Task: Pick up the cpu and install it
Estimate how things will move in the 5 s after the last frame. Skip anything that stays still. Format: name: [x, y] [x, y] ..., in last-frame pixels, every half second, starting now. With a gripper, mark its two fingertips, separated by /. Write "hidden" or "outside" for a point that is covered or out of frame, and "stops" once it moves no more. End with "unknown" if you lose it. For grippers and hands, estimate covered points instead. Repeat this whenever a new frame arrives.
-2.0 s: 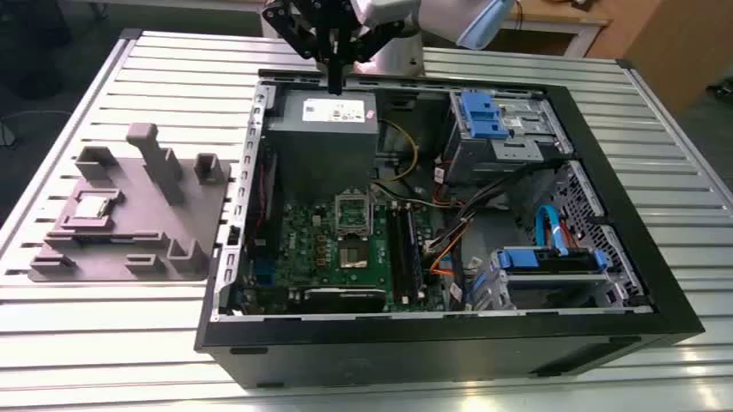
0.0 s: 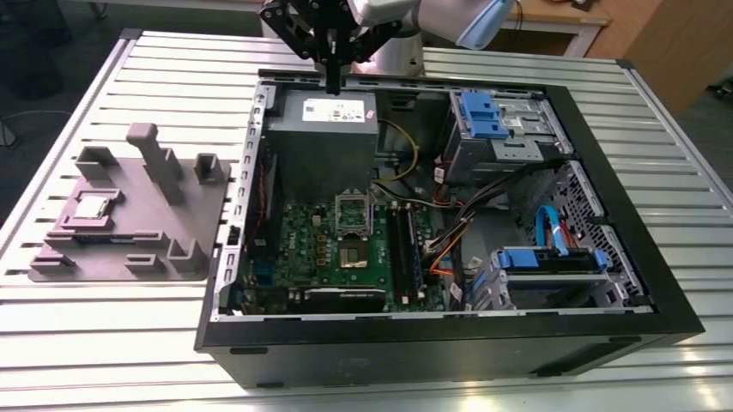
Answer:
gripper: [335, 93]/[335, 93] [331, 94]/[331, 94] [328, 95]/[327, 95] [326, 95]/[326, 95] [325, 95]/[325, 95] [321, 96]/[321, 96] stops

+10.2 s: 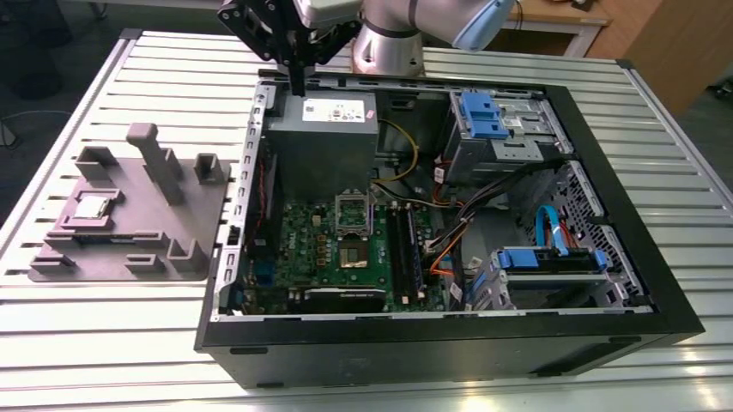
gripper: [301, 96]/[301, 96] [298, 96]/[298, 96] [290, 96]/[289, 96] [288, 96]/[288, 96] [287, 96]/[287, 96] [286, 96]/[286, 96] [284, 96]/[284, 96] [284, 96]/[284, 96] [281, 96]/[280, 96] stops

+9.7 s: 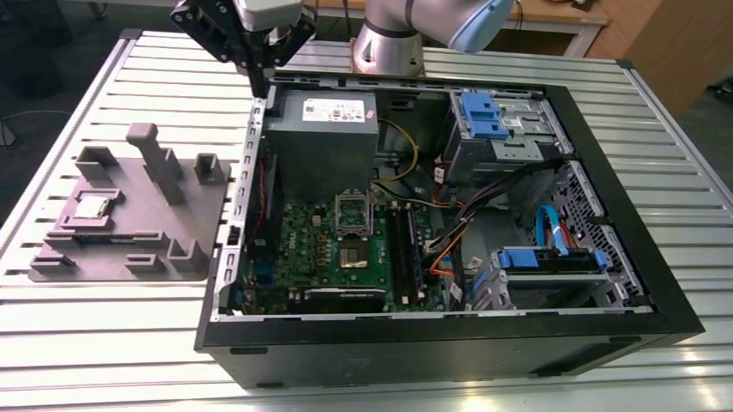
gripper: [264, 99]/[264, 99] [261, 100]/[261, 100] [261, 100]/[261, 100] [260, 100]/[260, 100] [258, 100]/[258, 100] [257, 100]/[257, 100] [256, 100]/[256, 100] [253, 100]/[253, 100] [248, 100]/[248, 100] [241, 100]/[241, 100] [237, 100]/[237, 100]

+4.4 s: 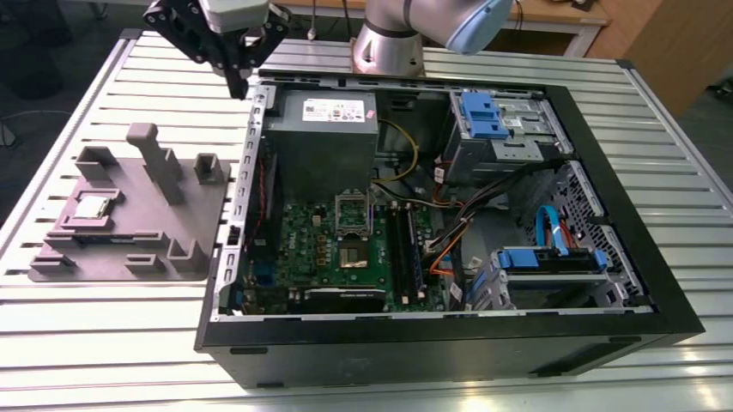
gripper: [242, 100]/[242, 100] [238, 100]/[238, 100] [235, 100]/[234, 100] [231, 100]/[231, 100] [226, 100]/[226, 100] [220, 100]/[220, 100] [217, 100]/[217, 100] [216, 100]/[216, 100] [215, 100]/[215, 100] [212, 101]/[212, 101] [209, 101]/[209, 101]

